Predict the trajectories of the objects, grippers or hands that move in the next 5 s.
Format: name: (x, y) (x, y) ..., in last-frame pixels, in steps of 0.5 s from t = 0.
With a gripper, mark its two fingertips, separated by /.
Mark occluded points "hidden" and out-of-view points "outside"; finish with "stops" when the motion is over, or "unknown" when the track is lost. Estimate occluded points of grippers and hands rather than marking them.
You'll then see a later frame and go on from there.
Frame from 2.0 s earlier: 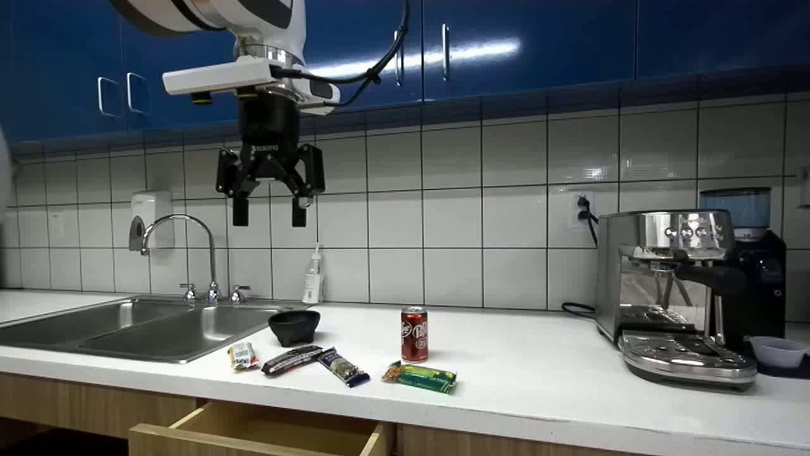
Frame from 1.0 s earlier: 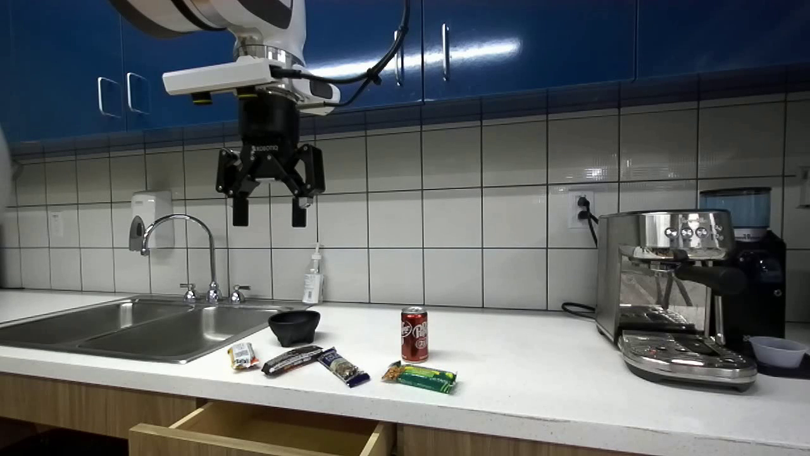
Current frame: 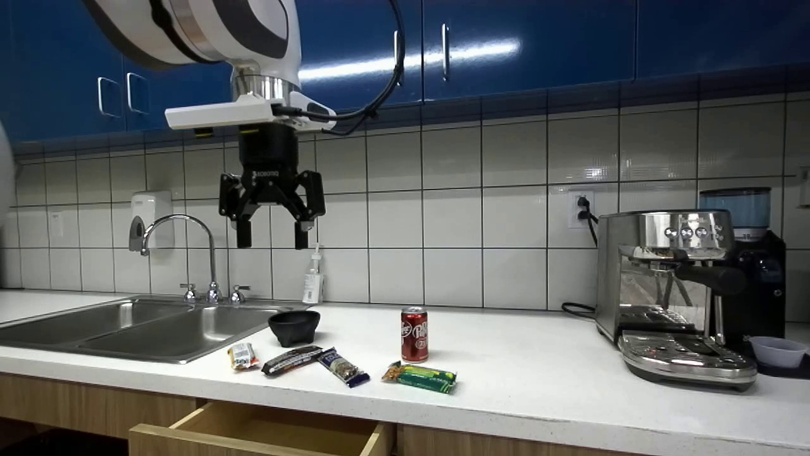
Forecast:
gripper: (303, 248)/(248, 248) (294, 284)/(240, 284) (291, 323)/(237, 323) (289, 358)/(235, 356) (290, 387)/(236, 385) (302, 406)/(249, 407) (314, 423)/(262, 424) (312, 440)/(261, 441) (314, 451)/(264, 451) (310, 454)/(261, 451) outside/(254, 452)

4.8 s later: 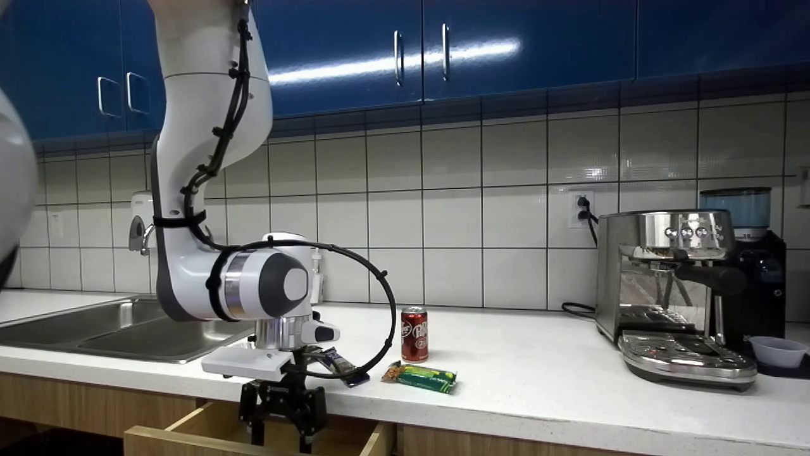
wooden drawer: (266, 437) (260, 440) (254, 443) (248, 447) (244, 450) stops
gripper: outside/(258, 450) outside outside outside outside outside outside/(220, 447) (286, 393)/(238, 384) (276, 359)/(225, 354) (251, 344)/(198, 344) (249, 339)/(198, 345)

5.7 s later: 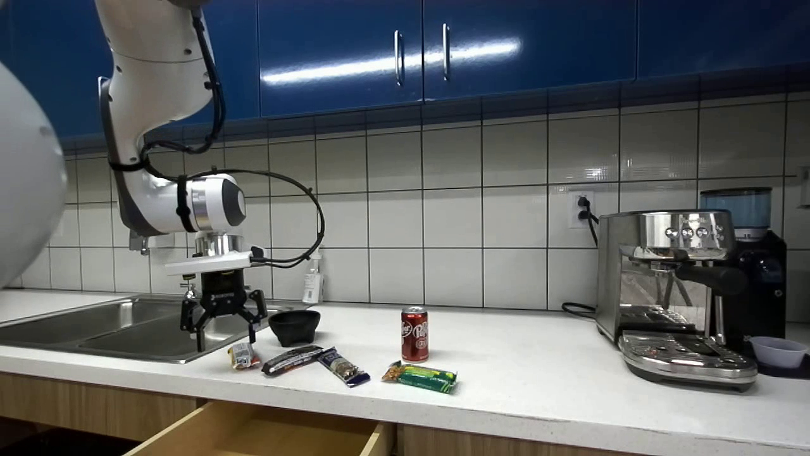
white and orange snack bar: (243, 356) (243, 356) (243, 356) (243, 356) (244, 356) (244, 354) (242, 352) (229, 357) (206, 369) (166, 395) (152, 410)
gripper: (252, 343)/(204, 351) (255, 345)/(210, 354) (260, 348)/(217, 356) (267, 347)/(224, 356) (265, 350)/(233, 357) (259, 352)/(240, 356) (259, 348)/(239, 351) (248, 356)/(226, 361) (227, 366)/(202, 372) (193, 392)/(163, 397) (185, 406)/(154, 411)

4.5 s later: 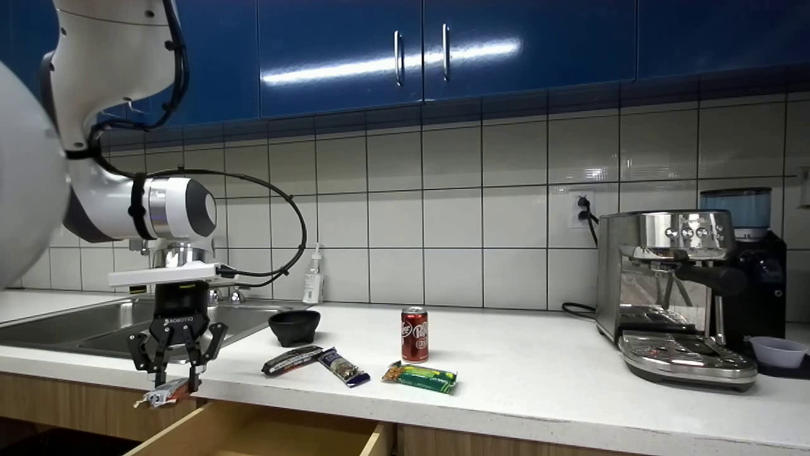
white and orange snack bar: (167, 394) (153, 409) (148, 428) (149, 440) (153, 443) hidden hidden hidden hidden hidden hidden
gripper: (194, 391)/(164, 396) (185, 405)/(154, 410) (180, 421)/(152, 425) (183, 435)/(158, 438) (187, 438)/(163, 440) (199, 427)/(154, 432) (208, 386)/(161, 390) (220, 369)/(178, 371) (248, 359)/(218, 357) (276, 356)/(251, 352) (295, 361)/(271, 357)

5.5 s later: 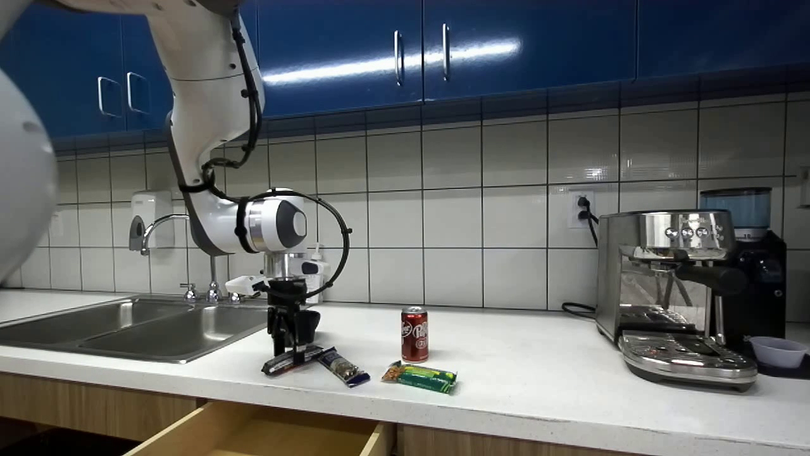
dark brown snack bar: (292, 360) (290, 358) (288, 356) (275, 353) (253, 356) (235, 376) (224, 397) (215, 416) (206, 434) hidden hidden
gripper: (300, 363)/(280, 356) (301, 361)/(285, 350) (298, 362)/(291, 357) (288, 359)/(285, 357) (262, 360)/(258, 358) (248, 382)/(242, 381) (238, 401)/(230, 402) (219, 421)/(210, 422) (209, 441)/(201, 441) (217, 441)/(197, 442) (241, 401)/(202, 402)

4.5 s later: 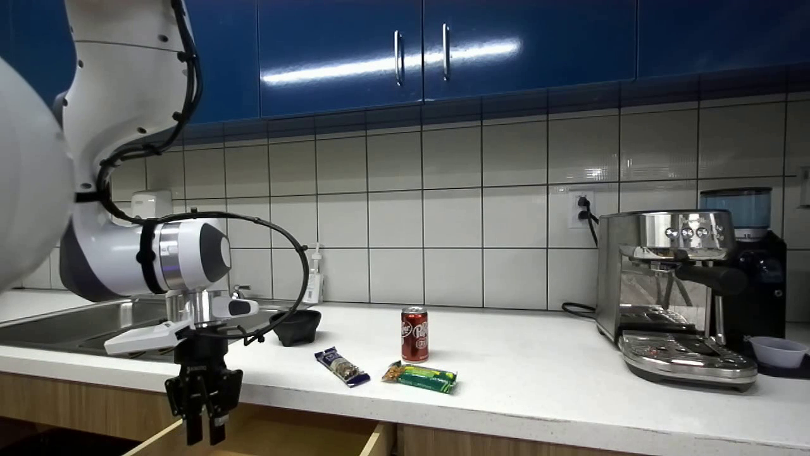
gripper: (218, 441)/(196, 442) (243, 397)/(204, 398) (272, 360)/(236, 361) (301, 339)/(262, 343) (327, 343)/(279, 350) (350, 355)/(301, 363) (353, 363)/(308, 373) (351, 359)/(309, 368) (355, 355)/(314, 364) (352, 359)/(316, 367) (343, 364)/(329, 367)

